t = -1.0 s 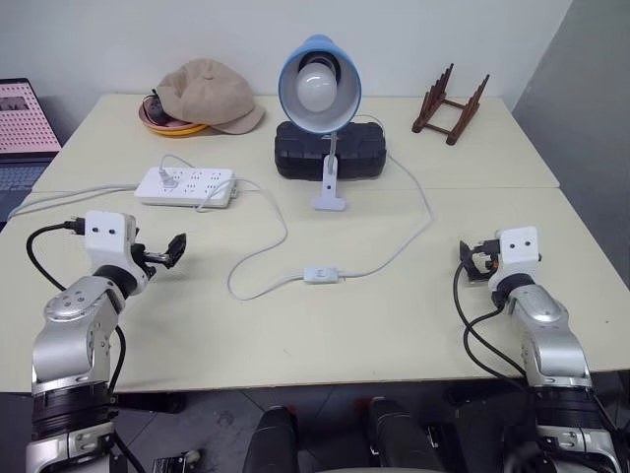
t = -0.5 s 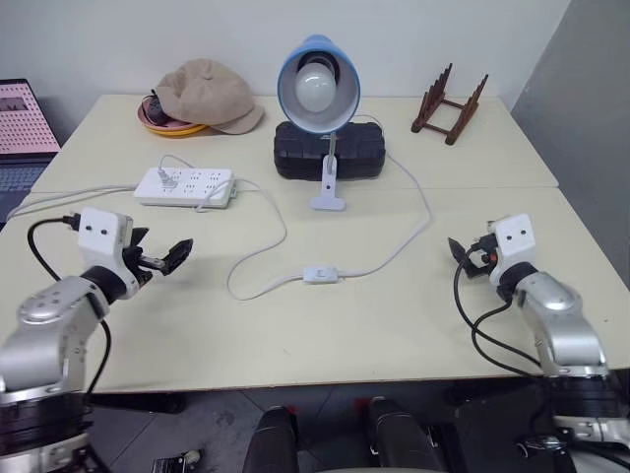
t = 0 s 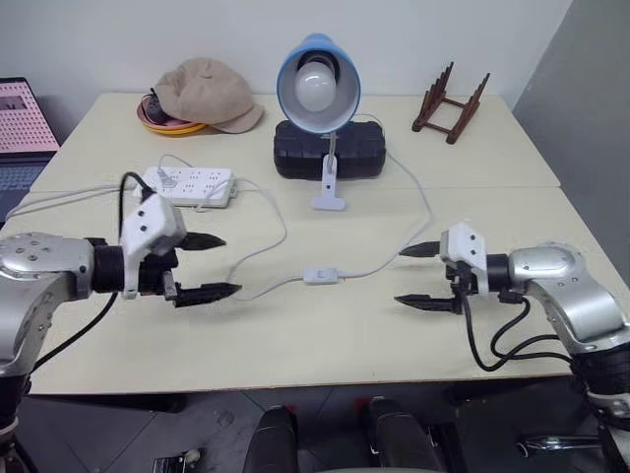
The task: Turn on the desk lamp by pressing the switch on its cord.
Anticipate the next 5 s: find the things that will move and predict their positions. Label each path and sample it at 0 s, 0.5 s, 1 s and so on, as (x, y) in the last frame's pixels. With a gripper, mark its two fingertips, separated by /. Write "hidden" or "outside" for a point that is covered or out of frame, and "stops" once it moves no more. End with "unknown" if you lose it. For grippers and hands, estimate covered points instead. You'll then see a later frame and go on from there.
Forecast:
white inline cord switch: (321, 275) (321, 275) (321, 275) (319, 273) (337, 233) (324, 233) (324, 235) (326, 237) stops
left gripper: (226, 243)/(242, 287) (237, 250)/(250, 296) (243, 253)/(256, 301) (241, 252)/(255, 299) (281, 282)/(299, 294) (323, 248)/(327, 250) (324, 236)/(328, 239) (322, 235)/(326, 238) stops
right gripper: (399, 253)/(394, 298) (360, 252)/(355, 295) (328, 252)/(322, 294) (327, 265)/(324, 282) (345, 228)/(341, 243) (334, 228)/(327, 245) (333, 230)/(326, 248) (335, 232)/(328, 251) stops

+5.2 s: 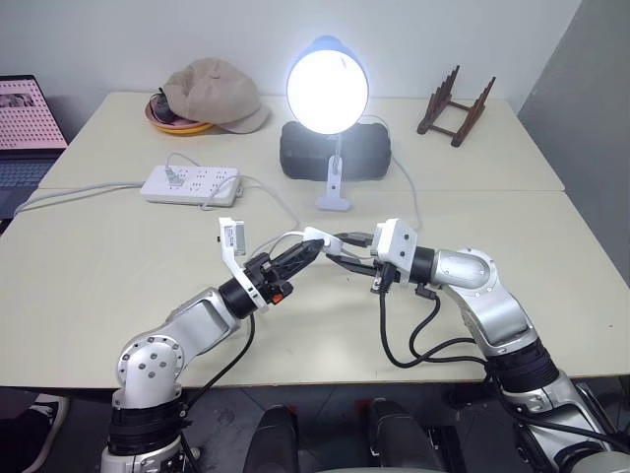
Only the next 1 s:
white inline cord switch: (323, 240) (325, 239) (336, 253)
left gripper: (320, 239)/(324, 241) (311, 256)/(316, 258) (262, 260)/(281, 282)
right gripper: (333, 236)/(326, 255) (335, 234)/(328, 253) (345, 247)/(339, 264)

